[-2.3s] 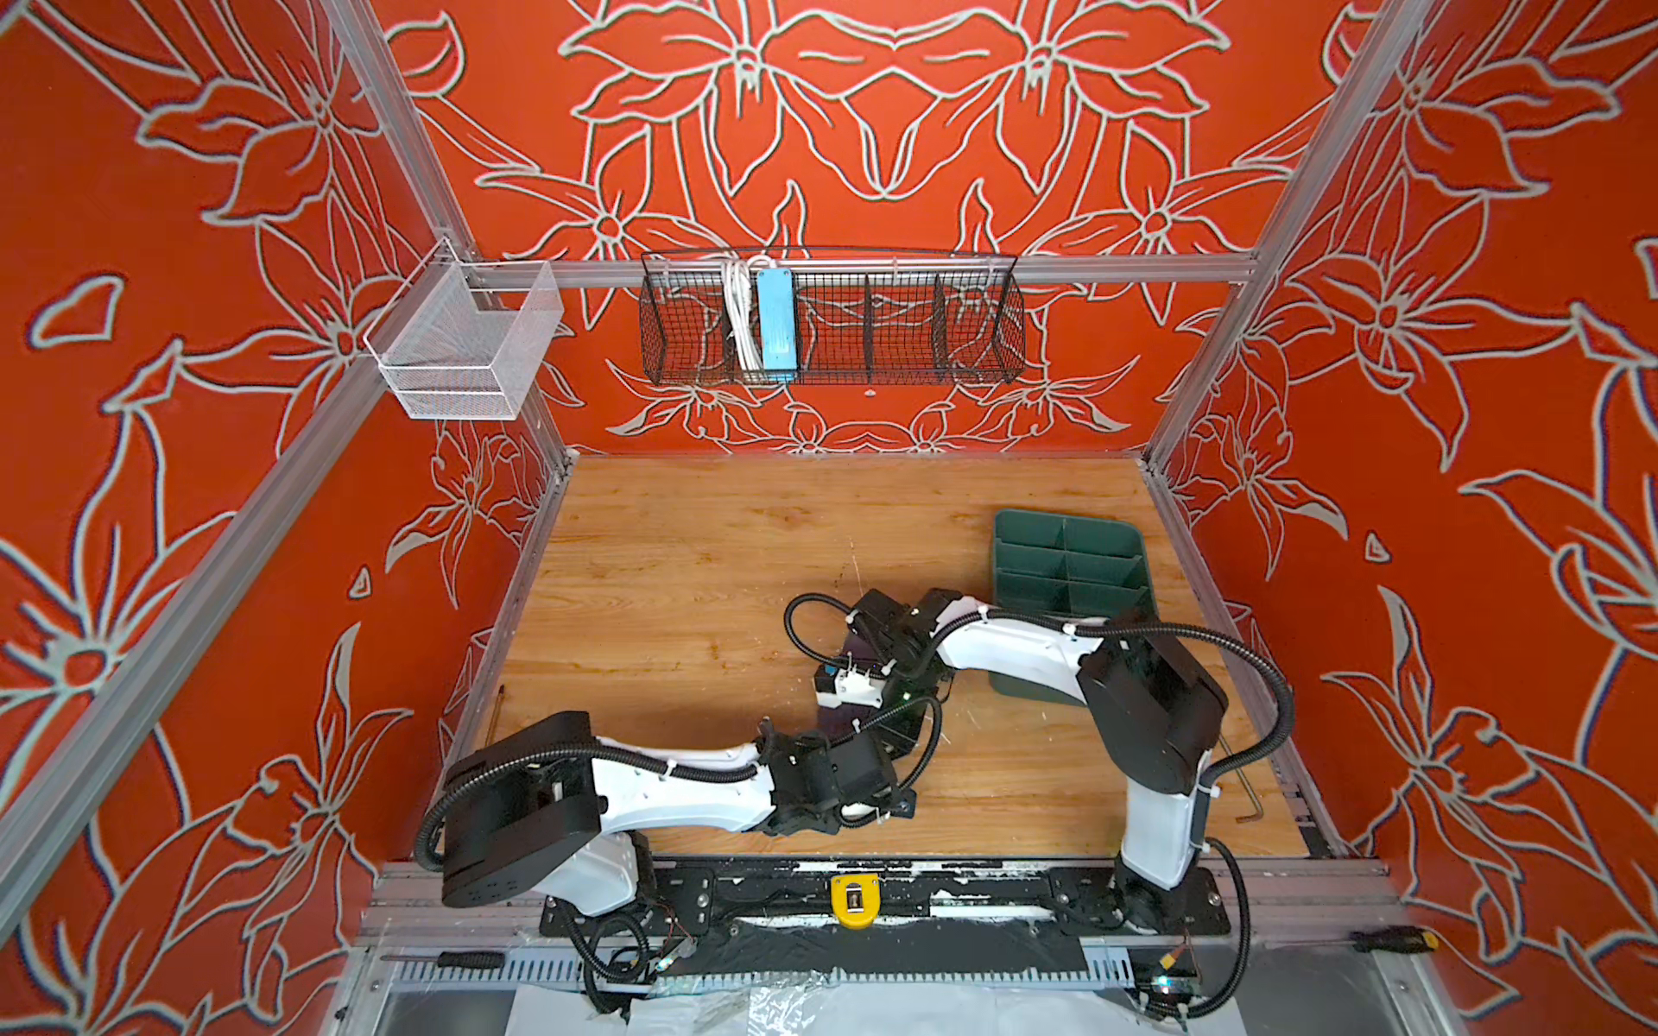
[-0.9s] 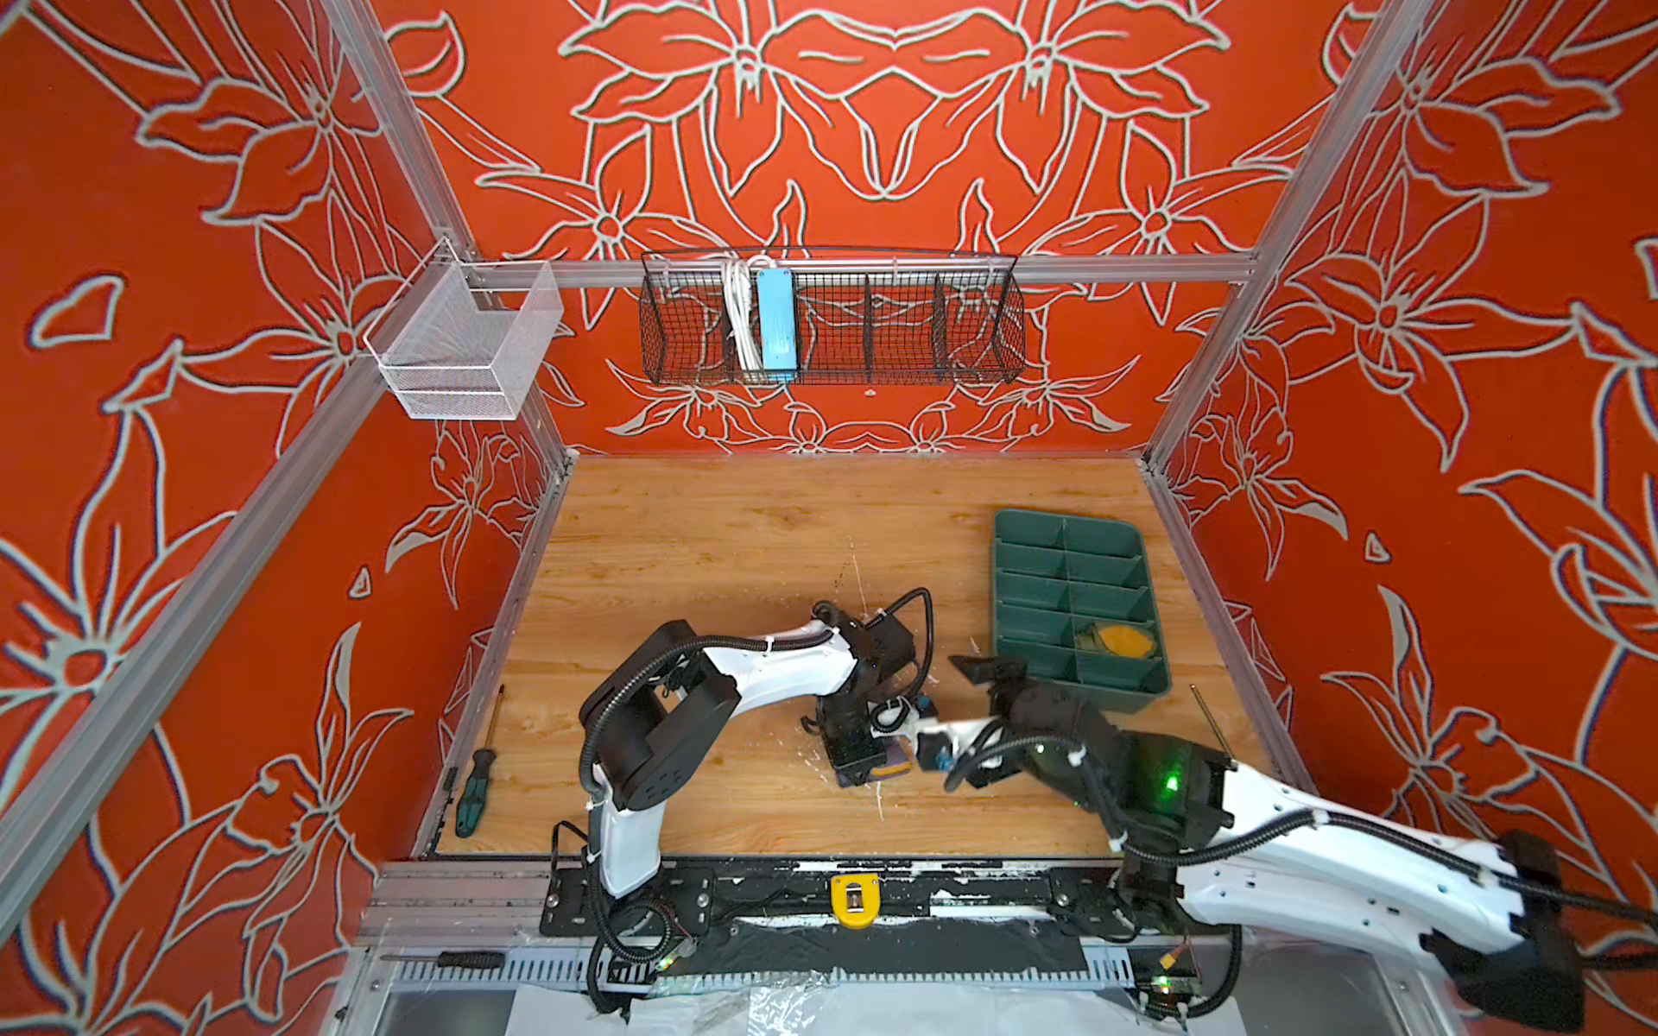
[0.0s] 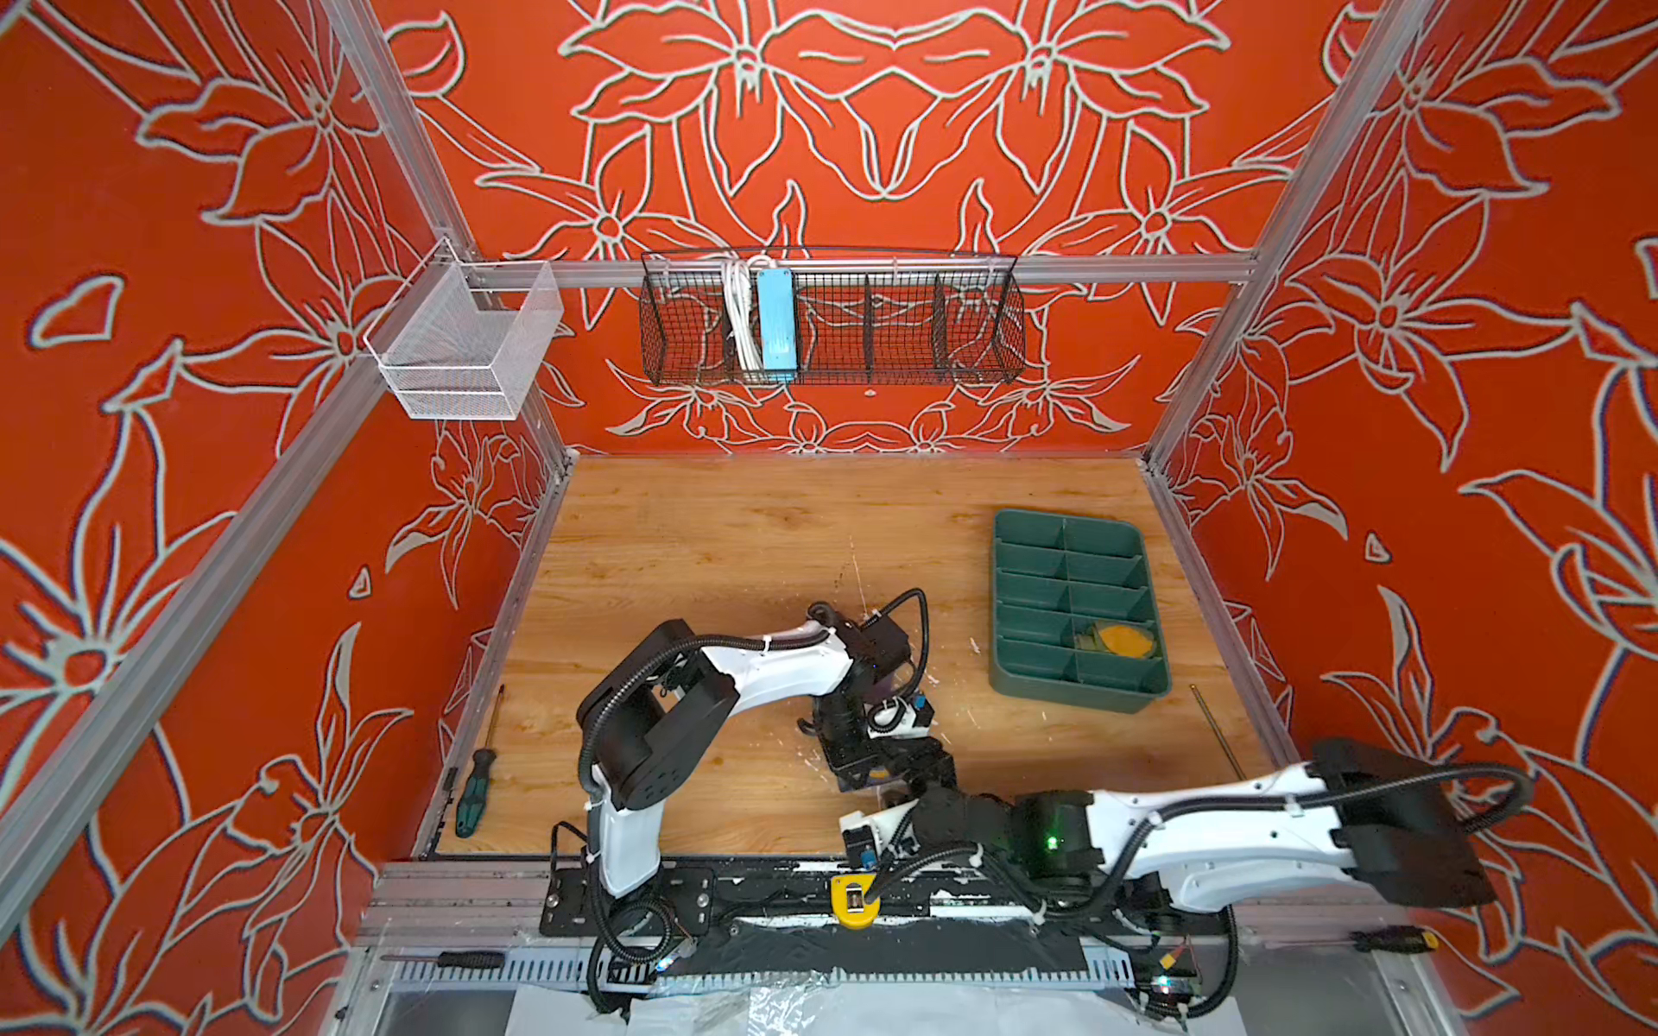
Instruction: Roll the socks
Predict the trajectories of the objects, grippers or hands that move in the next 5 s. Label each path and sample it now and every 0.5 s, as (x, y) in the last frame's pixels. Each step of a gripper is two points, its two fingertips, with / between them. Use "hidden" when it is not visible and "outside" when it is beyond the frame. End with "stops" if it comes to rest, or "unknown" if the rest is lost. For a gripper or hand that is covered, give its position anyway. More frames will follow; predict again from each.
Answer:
robot's left gripper: (856, 781)/(858, 785) (856, 781)/(858, 785) (855, 779)/(856, 783) (854, 778)/(856, 782) (844, 659)/(861, 720) (746, 524)/(792, 580) (765, 575)/(784, 651) (812, 710)/(790, 768) (822, 698)/(823, 737) (831, 710)/(827, 740) (835, 723)/(834, 728)
robot's right gripper: (883, 791)/(876, 742) (926, 812)/(911, 760) (888, 781)/(882, 738) (883, 766)/(882, 759) (884, 767)/(884, 760) (882, 759)/(881, 752) (857, 745)/(858, 740) stops

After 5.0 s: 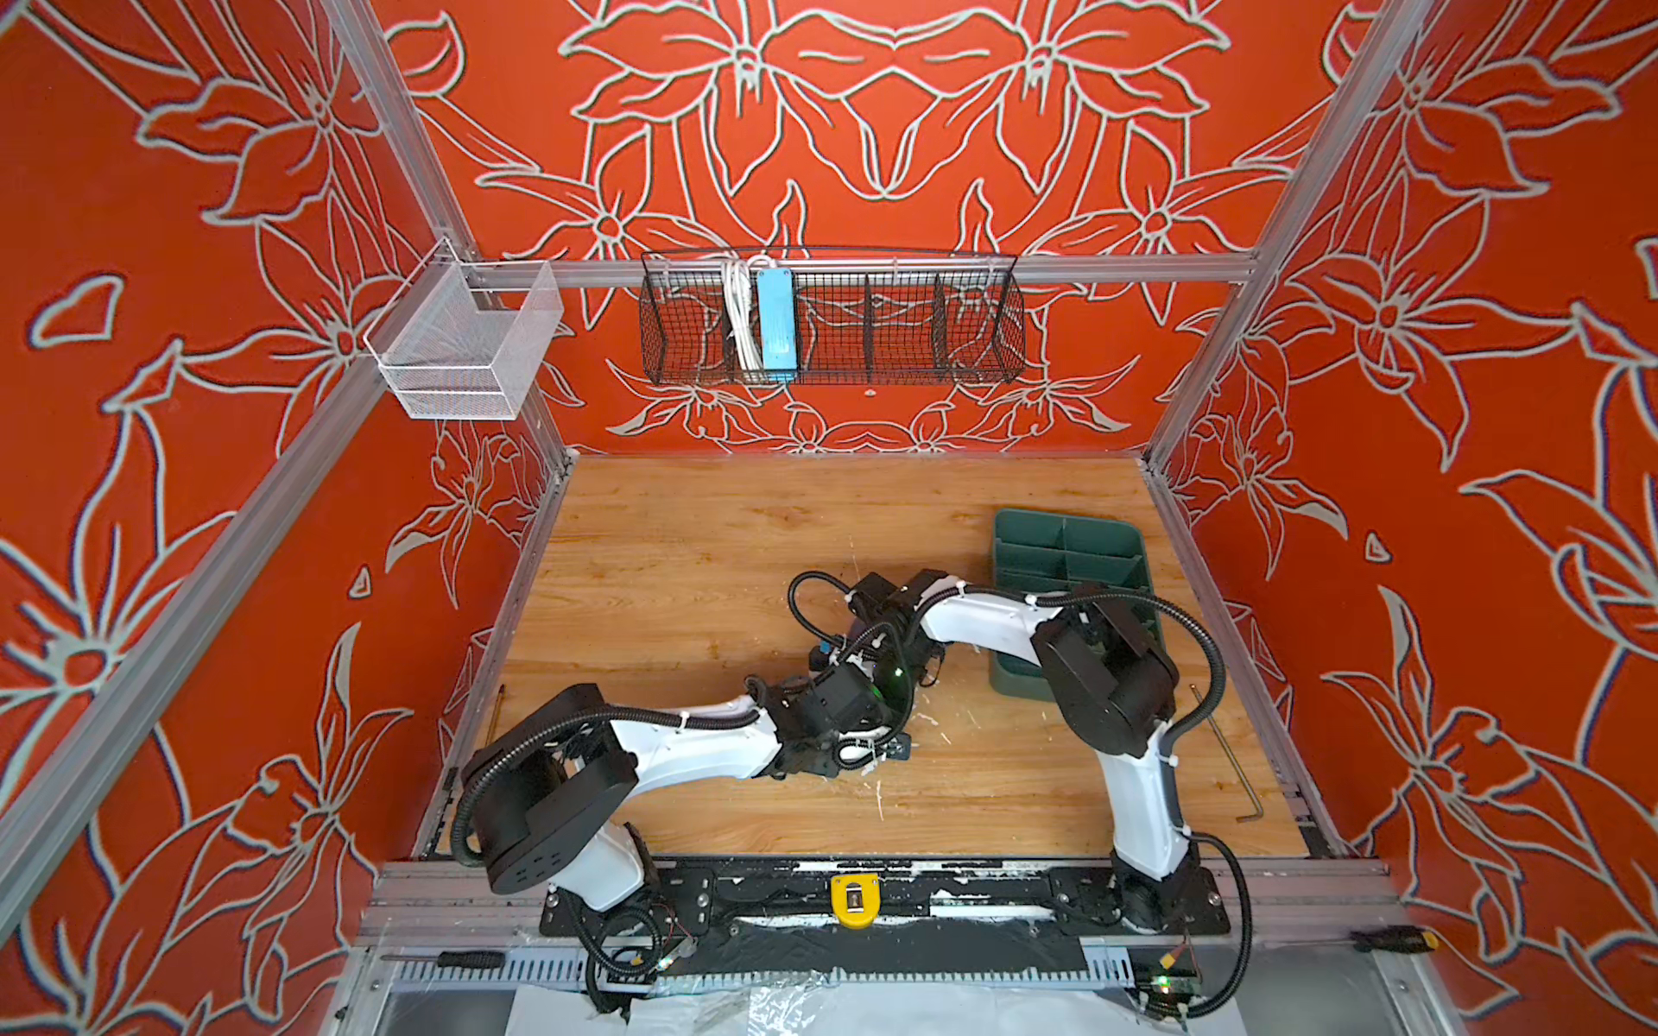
robot's left gripper: (835, 724)/(835, 729) (846, 736)/(845, 741) (867, 735)/(867, 741) (885, 731)/(887, 736) (898, 748)/(900, 752) (899, 749)/(901, 753) (901, 751)/(904, 755) (896, 747)/(903, 762) (857, 643)/(882, 693) (784, 577)/(817, 649) (856, 670)/(848, 746)
robot's right gripper: (856, 745)/(858, 741) (899, 700)/(925, 648) (1016, 534)/(1091, 511) (996, 593)/(1048, 550) (974, 769)/(967, 713) (932, 777)/(916, 726) (921, 752)/(911, 717) (917, 750)/(914, 744) (916, 769)/(914, 762) (901, 773)/(901, 767) (901, 770)/(902, 764)

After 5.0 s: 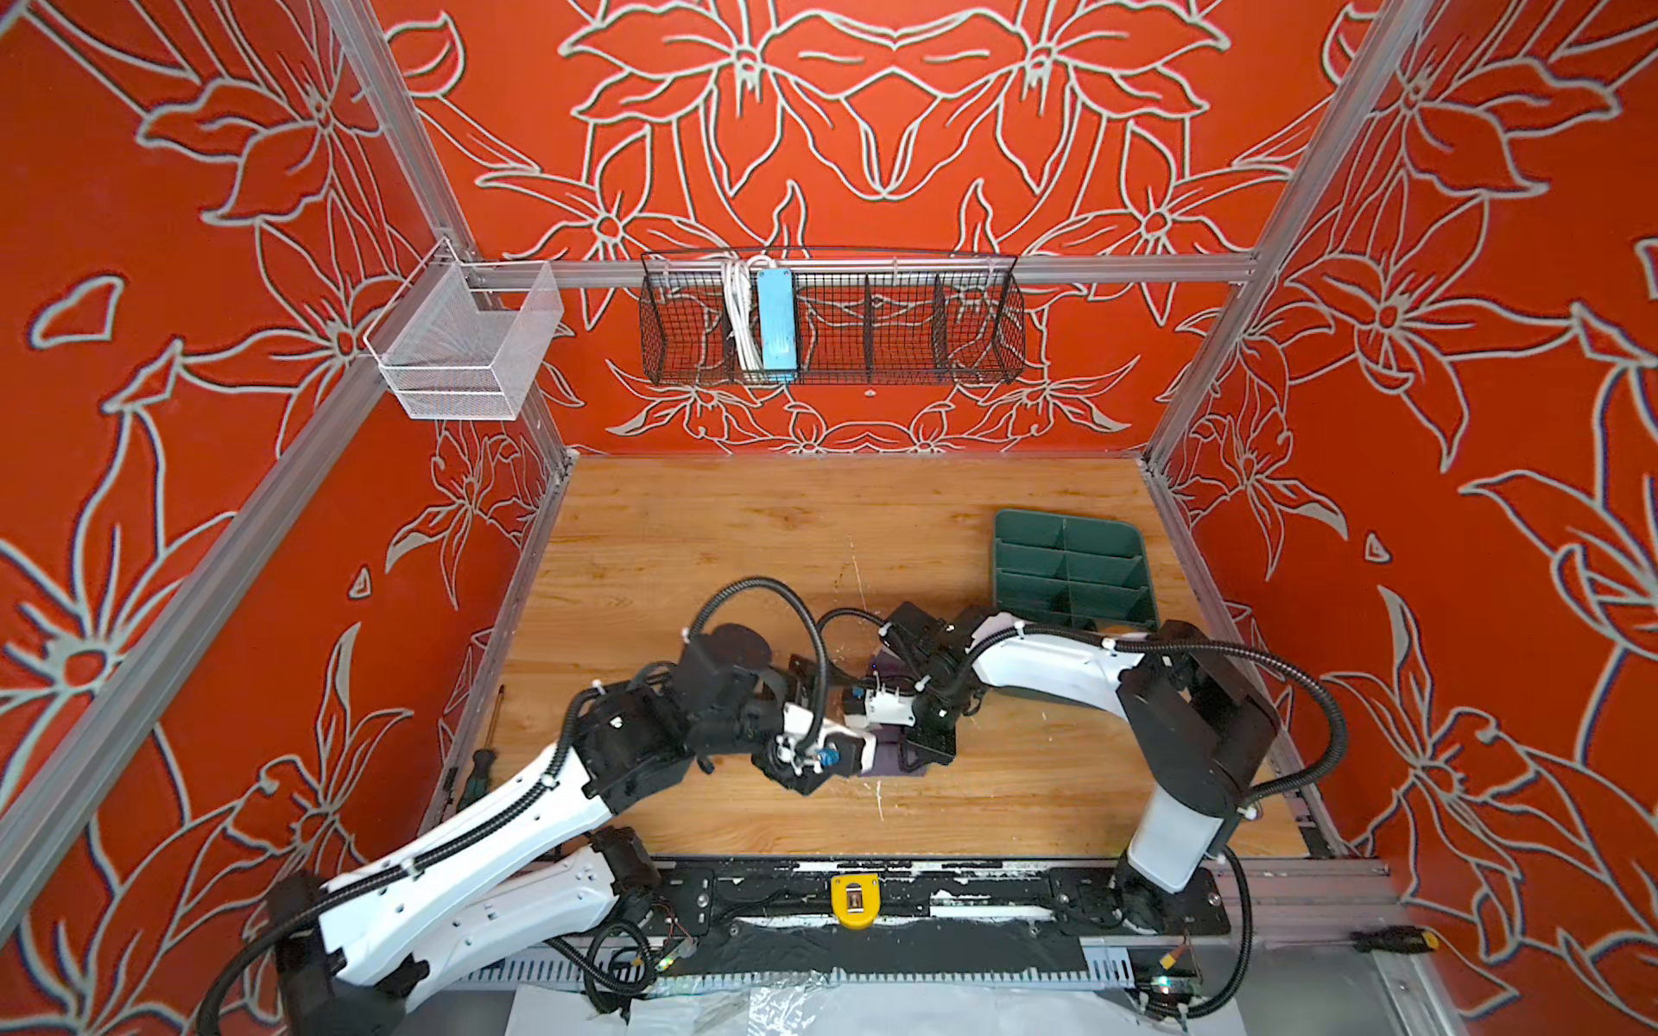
robot's left gripper: (858, 684)/(846, 758) (863, 753)/(840, 808) (879, 738)/(873, 767) (883, 757)/(882, 761) (883, 763)/(883, 767) (894, 755)/(895, 759) (897, 756)/(898, 759) (894, 757)/(896, 760) (898, 758)/(899, 762) (892, 731)/(902, 760) (820, 587)/(858, 643)
robot's right gripper: (901, 770)/(901, 765) (900, 768)/(901, 764) (900, 767)/(901, 762) (904, 760)/(906, 751) (963, 649)/(1008, 598) (973, 660)/(1010, 595) (946, 779)/(928, 715) (915, 772)/(903, 720) (911, 761)/(906, 734) (914, 767)/(912, 760) (931, 774)/(930, 767)

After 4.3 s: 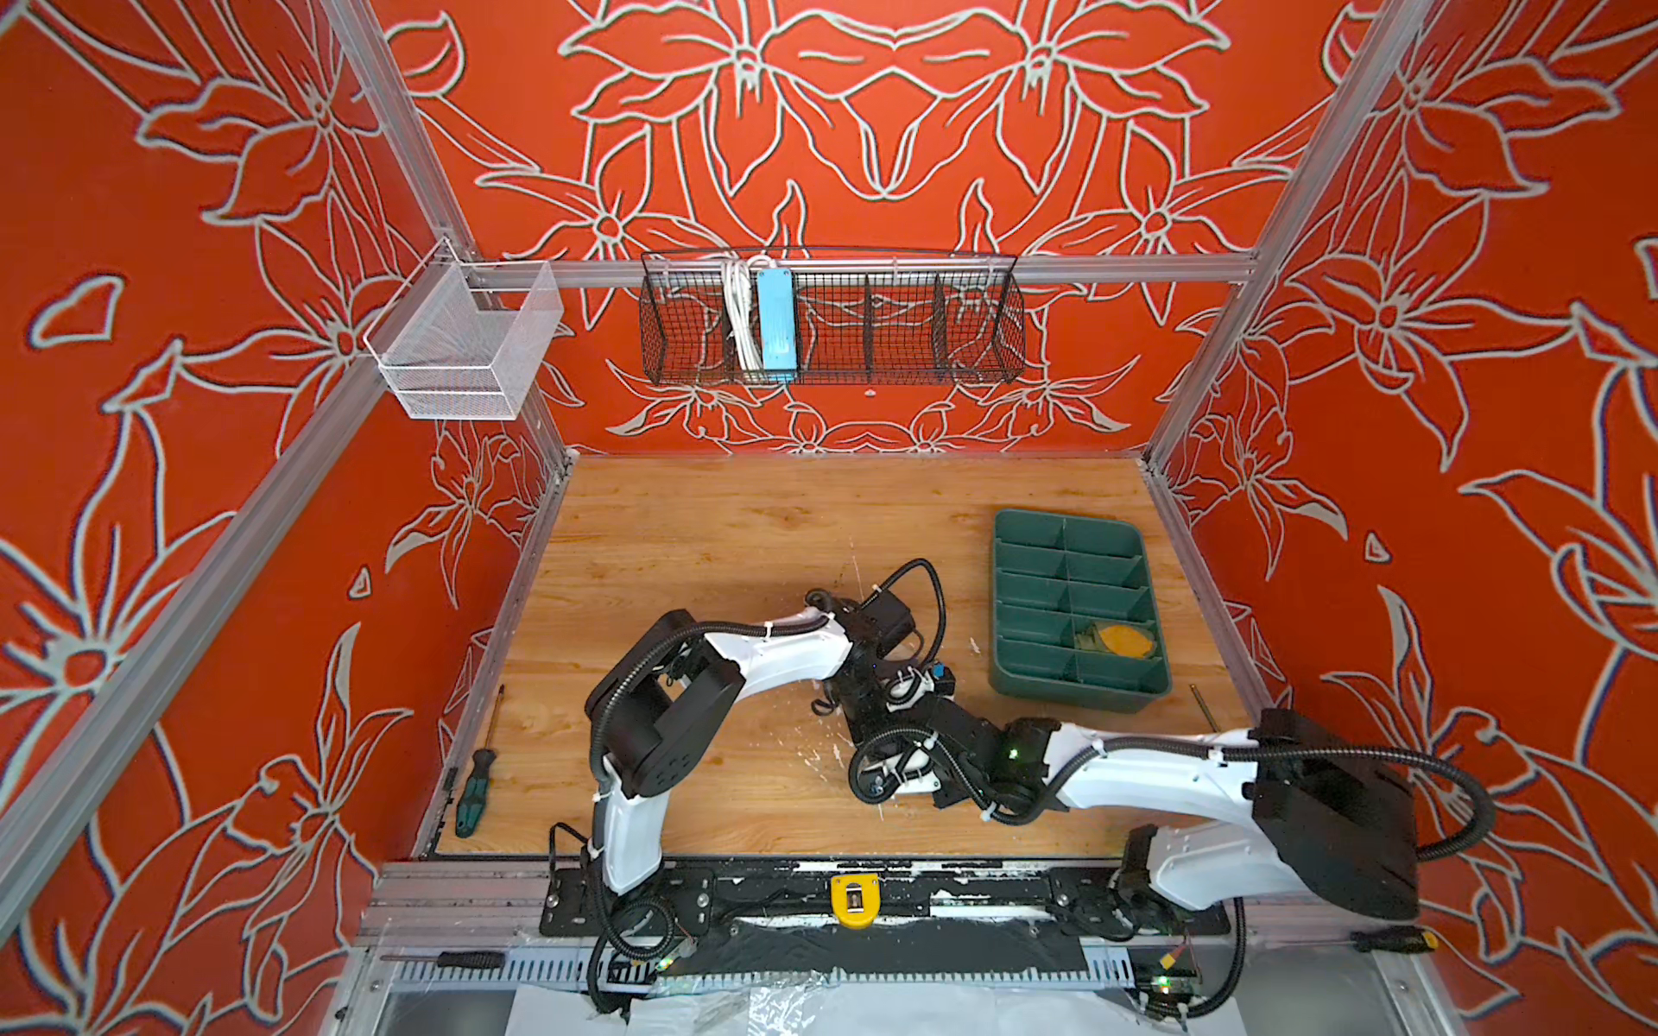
robot's left gripper: (895, 751)/(900, 765) (859, 656)/(883, 706) (827, 566)/(854, 634) (904, 745)/(883, 799) (906, 747)/(901, 794) (897, 739)/(902, 774) (898, 758)/(899, 763) (890, 755)/(891, 761) (905, 741)/(907, 746) stops
robot's right gripper: (910, 757)/(909, 750) (921, 777)/(919, 771) (933, 771)/(932, 765) (930, 776)/(930, 770) (924, 774)/(924, 769) (919, 774)/(919, 769) (920, 782)/(922, 727) (959, 668)/(994, 609) (996, 659)/(1044, 598) (969, 783)/(958, 712) (936, 761)/(931, 726)

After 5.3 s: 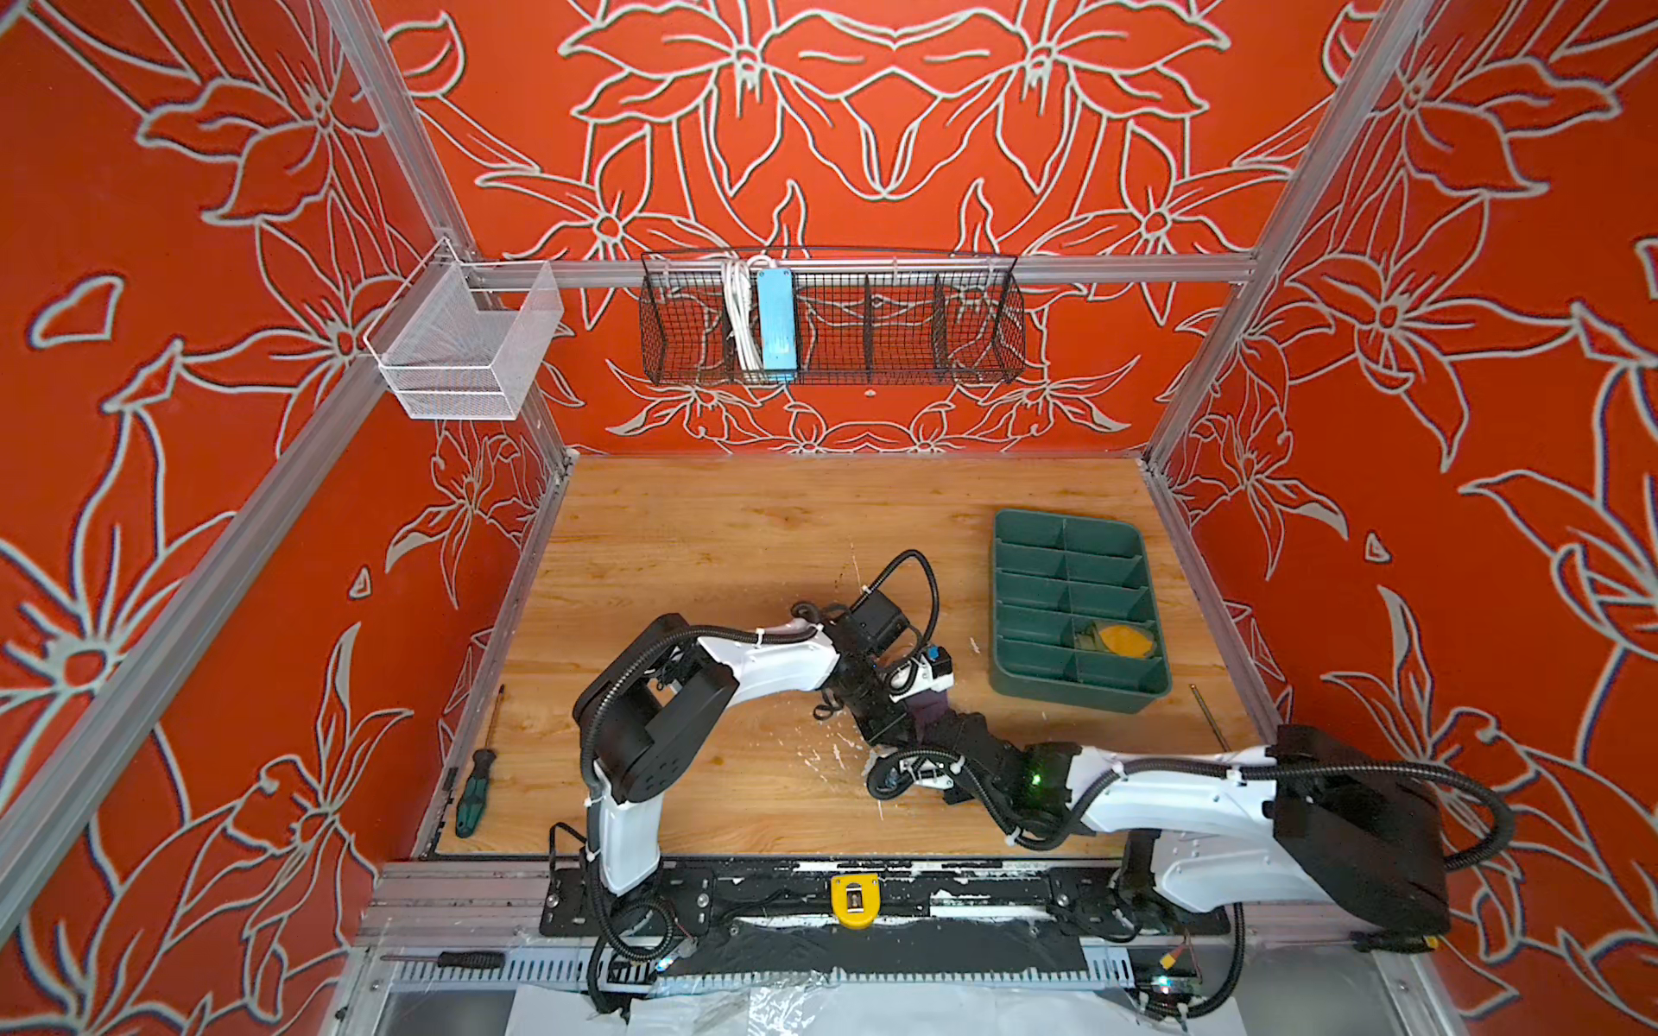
purple sock: (917, 715) (909, 710) (901, 717) (901, 723) (910, 720) (917, 722) (923, 723) (928, 724) (935, 726) (942, 730) (946, 737)
robot's left gripper: (909, 742)/(911, 746) (875, 694)/(892, 730) (789, 575)/(834, 633) (876, 599)/(888, 672) (908, 725)/(886, 782) (908, 725)/(891, 766) (909, 686)/(899, 721) (904, 696)/(903, 699) (902, 699)/(900, 705) (890, 703)/(888, 711) (944, 745)/(944, 752)
robot's right gripper: (929, 736)/(928, 732) (923, 746)/(923, 741) (916, 752)/(916, 746) (913, 749)/(913, 744) (913, 746)/(913, 741) (913, 744)/(914, 740) (914, 736)/(914, 732) (917, 724)/(918, 720) (922, 734)/(930, 688) (970, 662)/(1000, 603) (1033, 622)/(1087, 574)

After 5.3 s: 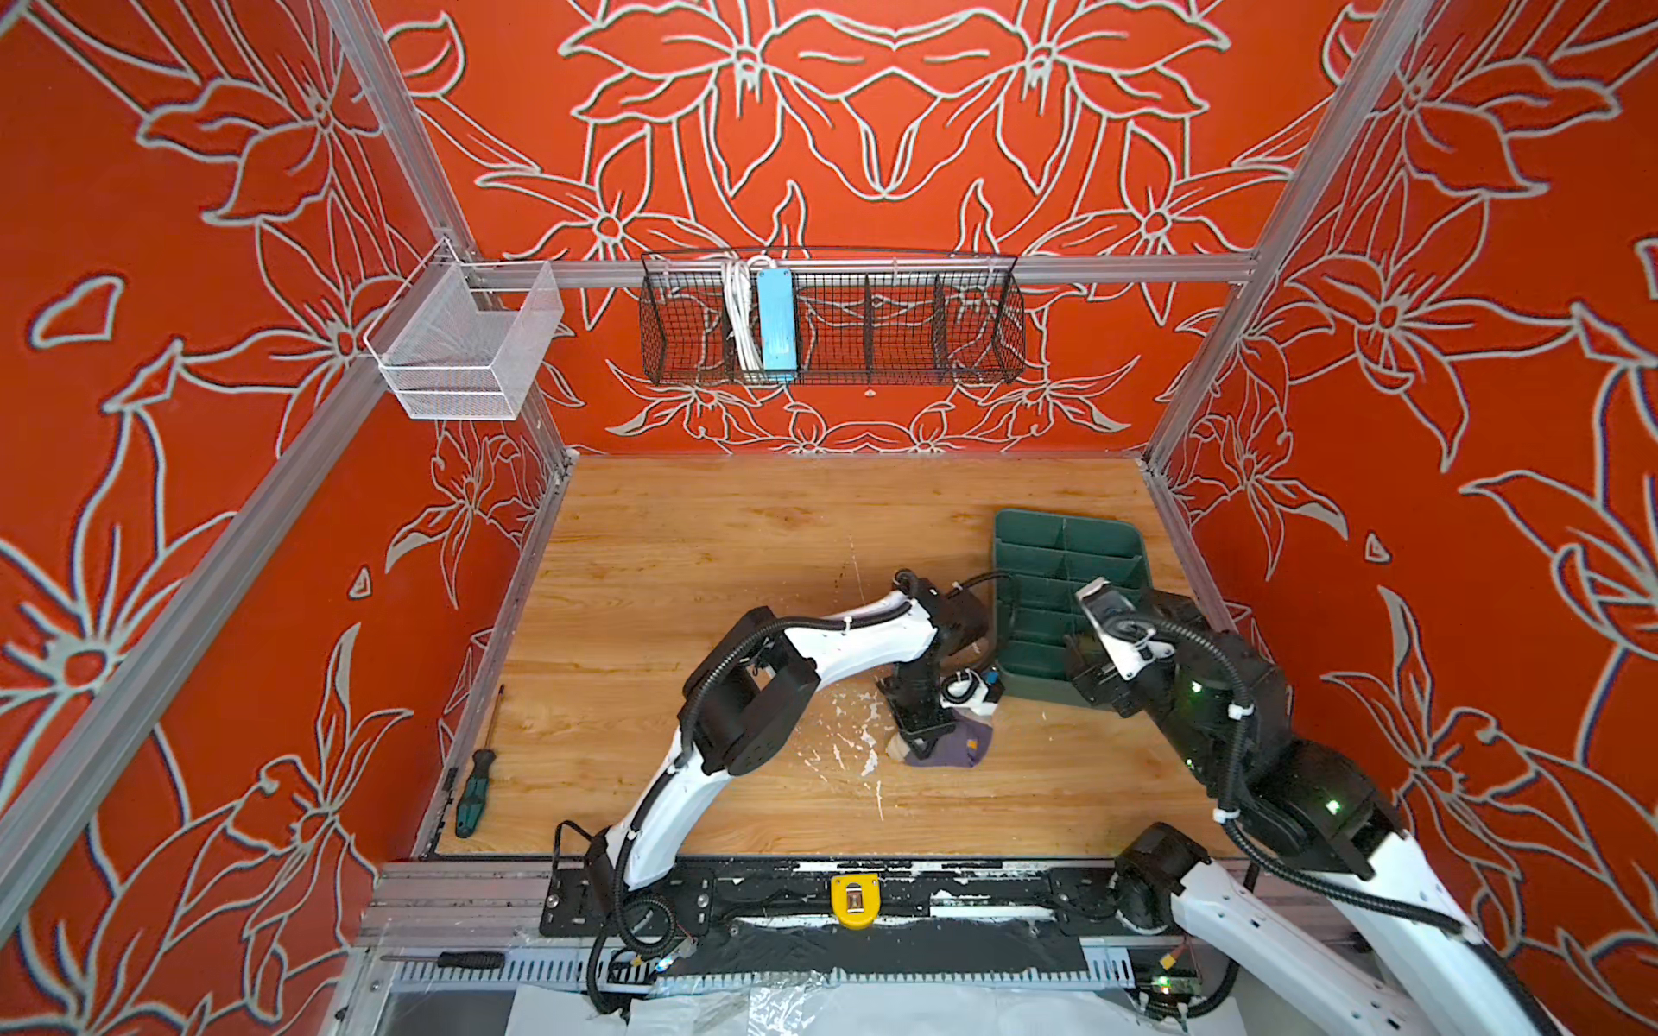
purple sock: (948, 741) (907, 733) (879, 717) (875, 708) (879, 699) (907, 694) (938, 692) (924, 690) (826, 640) (814, 638) (848, 670)
green divided tray: (1075, 609) (1075, 609) (1075, 609) (1075, 609) (1075, 609) (1083, 610) (1096, 612) (1113, 614) stops
yellow rolled sock: hidden (1122, 640) (1122, 640) (1122, 640) hidden hidden hidden hidden hidden hidden (1179, 637)
robot's left gripper: (918, 749)/(921, 755) (877, 749)/(881, 755) (847, 729)/(851, 735) (848, 721)/(853, 727) (856, 711)/(860, 716) (887, 711)/(891, 717) (927, 703)/(931, 708) (911, 707)/(915, 711) (790, 630)/(796, 636) (781, 616)/(786, 622) (846, 697)/(850, 703)
robot's right gripper: (1066, 633)/(1137, 589) (1013, 714)/(1058, 720) (947, 716)/(961, 723) (902, 686)/(902, 686) (879, 672)/(879, 672) (884, 669)/(884, 669) (927, 654)/(946, 672) (960, 565)/(986, 584) (978, 552)/(1011, 560) (974, 620)/(1005, 619) (983, 664)/(1001, 652)

